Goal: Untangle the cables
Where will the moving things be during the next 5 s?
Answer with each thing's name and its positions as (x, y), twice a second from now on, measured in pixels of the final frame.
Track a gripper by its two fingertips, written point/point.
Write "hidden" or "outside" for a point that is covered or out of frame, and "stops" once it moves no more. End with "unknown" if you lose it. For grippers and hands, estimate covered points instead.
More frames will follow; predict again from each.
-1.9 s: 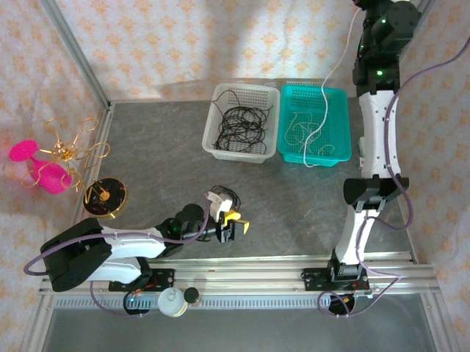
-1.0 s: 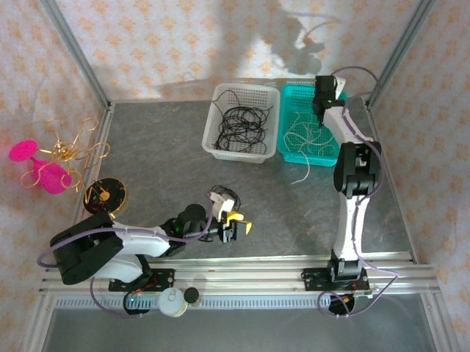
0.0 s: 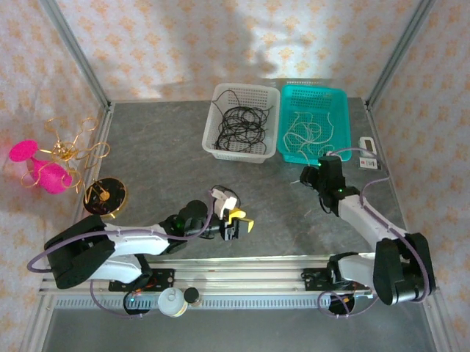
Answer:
black cable: (225, 199) (225, 199) (225, 199) (225, 199) (225, 199) (225, 199) (226, 199) (231, 193) (234, 193) (236, 184) (238, 169)
black cable: (227, 201) (227, 201) (227, 201) (227, 201) (227, 201) (227, 201) (227, 201) (231, 200) (234, 204) (240, 198) (251, 210)
robot's left gripper: (245, 214)/(253, 222) (244, 213)/(252, 221) (244, 211)/(252, 219) (229, 203)/(242, 209) (199, 196)/(213, 195) (205, 198)/(214, 197) (213, 194)/(214, 194) (220, 182)/(220, 182) (225, 182)/(225, 182) (222, 169)/(222, 169) (214, 155)/(214, 155)
robot's right gripper: (307, 172)/(322, 178) (309, 168)/(312, 169) (322, 132)/(322, 132) (321, 131)/(331, 135) (292, 147)/(300, 148) (264, 179)/(272, 179) (264, 178)/(272, 177) (261, 184)/(269, 181) (241, 193)/(247, 183) (240, 177)/(248, 175) (256, 193)/(265, 192)

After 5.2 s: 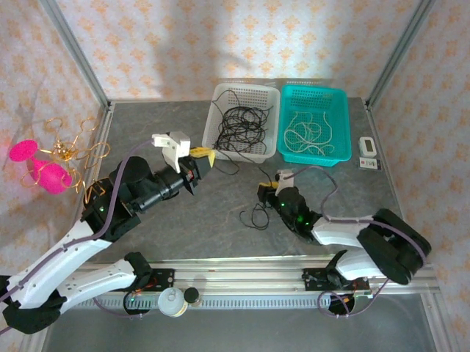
black cable: (239, 162) (229, 150) (219, 136) (227, 139) (237, 141) (238, 141) (238, 137) (239, 139) (239, 139) (242, 138) (256, 137)
black cable: (256, 216) (262, 207) (269, 197) (269, 197) (269, 197) (269, 197) (269, 197) hidden (269, 197) hidden (269, 197)
robot's left gripper: (212, 151)/(212, 151) (208, 126)/(208, 126) (202, 103)/(202, 103) (213, 108)/(213, 108) (218, 109)/(218, 109) (223, 111)/(223, 111) (222, 111)/(222, 111) (222, 109)/(222, 109) (225, 110)/(225, 110) (223, 109)/(223, 109) (211, 134)/(211, 134)
robot's right gripper: (261, 184)/(269, 184) (272, 182)/(284, 182) (270, 184)/(283, 184) (266, 165)/(279, 163) (248, 178)/(254, 174) (232, 166)/(237, 167) (226, 162)/(233, 163) (235, 179)/(241, 177) (228, 165)/(234, 168) (220, 174)/(220, 174) (279, 140)/(279, 140)

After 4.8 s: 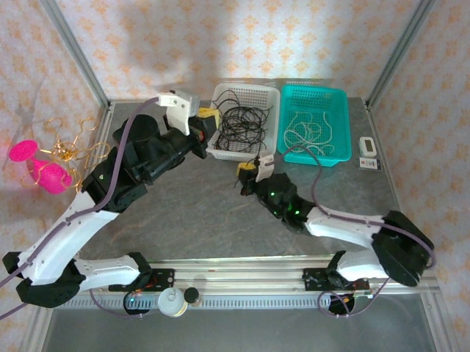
black cable: (246, 136) (270, 140) (281, 146) (253, 163) (274, 160) (260, 162) (261, 146) (261, 136) (261, 142) (275, 142) (244, 122)
robot's left gripper: (216, 112)/(216, 112) (218, 165)/(220, 166) (226, 181)/(239, 191) (215, 169)/(231, 179) (235, 175)/(248, 192) (249, 166)/(261, 185) (260, 185)/(260, 185) (241, 192)/(241, 192) (232, 199)/(232, 199) (226, 166)/(226, 166) (206, 125)/(206, 125)
robot's right gripper: (240, 165)/(241, 165) (296, 104)/(297, 104) (280, 86)/(280, 85) (272, 92)/(272, 92) (265, 94)/(265, 93) (265, 92)/(265, 91) (268, 85)/(268, 84) (297, 34)/(298, 34) (310, 30)/(311, 29) (297, 36)/(298, 36) (267, 60)/(268, 60)

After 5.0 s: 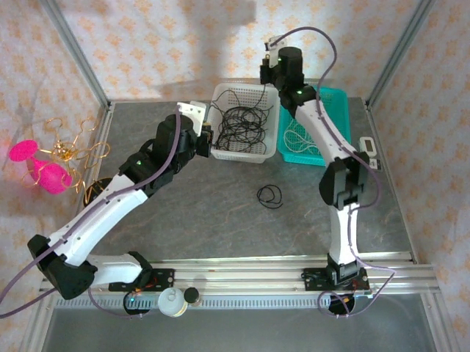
robot's left gripper: (206, 125)/(206, 125) (194, 123)/(194, 123) (191, 110)/(191, 110) (220, 74)/(220, 74) (224, 56)/(224, 56) (214, 39)/(214, 39) (225, 39)/(225, 39) (243, 106)/(254, 107) (219, 115)/(241, 117) (192, 172)/(212, 173) (193, 172)/(212, 173)
robot's right gripper: (267, 60)/(268, 59) (268, 80)/(269, 80) (258, 89)/(259, 89) (250, 108)/(264, 104) (245, 107)/(264, 99) (256, 130)/(276, 118) (270, 134)/(294, 125) (273, 158)/(291, 157) (265, 195)/(280, 195) (260, 196)/(270, 195) (268, 198)/(268, 198)

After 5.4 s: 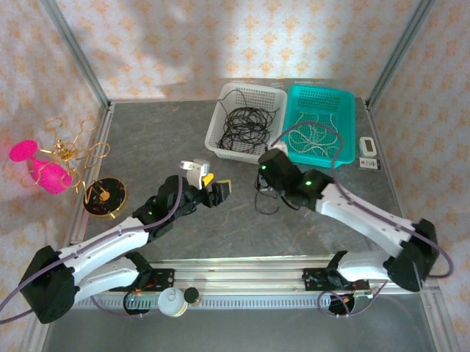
black cable: (265, 193) (267, 180) (261, 178) (256, 175) (253, 173) (251, 165) (254, 170) (260, 188) (258, 191) (254, 182) (248, 177)
robot's left gripper: (212, 175)/(229, 181) (239, 174)/(252, 186) (238, 185)/(250, 195) (244, 183)/(251, 187) (250, 180)/(251, 181) (246, 189)/(246, 189) (246, 196)/(246, 196) (245, 204)/(245, 204) (243, 191)/(243, 191) (241, 172)/(241, 172) (236, 167)/(236, 167)
robot's right gripper: (265, 172)/(266, 172) (268, 148)/(268, 148) (264, 143)/(264, 143) (259, 141)/(260, 141) (256, 139)/(256, 139) (276, 97)/(277, 97) (287, 60)/(287, 59) (292, 25)/(292, 25) (278, 132)/(292, 132) (268, 196)/(280, 181) (255, 195)/(259, 174)

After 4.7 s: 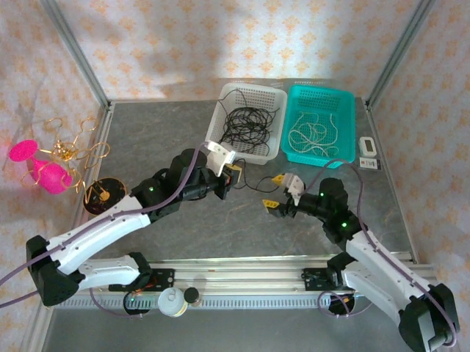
black cable: (254, 178) (245, 176) (242, 174) (245, 171) (246, 169) (245, 168) (244, 167) (249, 152) (258, 137) (263, 136) (268, 127)
robot's left gripper: (240, 170)/(240, 170) (235, 162)/(235, 162) (230, 146)/(230, 146) (231, 145)/(231, 146) (231, 139)/(231, 139) (234, 139)/(234, 139) (235, 140)/(235, 140) (224, 116)/(224, 116) (226, 88)/(226, 88) (214, 93)/(214, 93) (211, 81)/(211, 81)
robot's right gripper: (264, 199)/(273, 181) (251, 199)/(254, 180) (242, 200)/(242, 190) (251, 183)/(257, 173) (256, 189)/(264, 178) (253, 179)/(262, 167) (246, 176)/(248, 172) (257, 175)/(257, 175) (278, 176)/(278, 175) (306, 159)/(306, 159) (325, 153)/(325, 153)

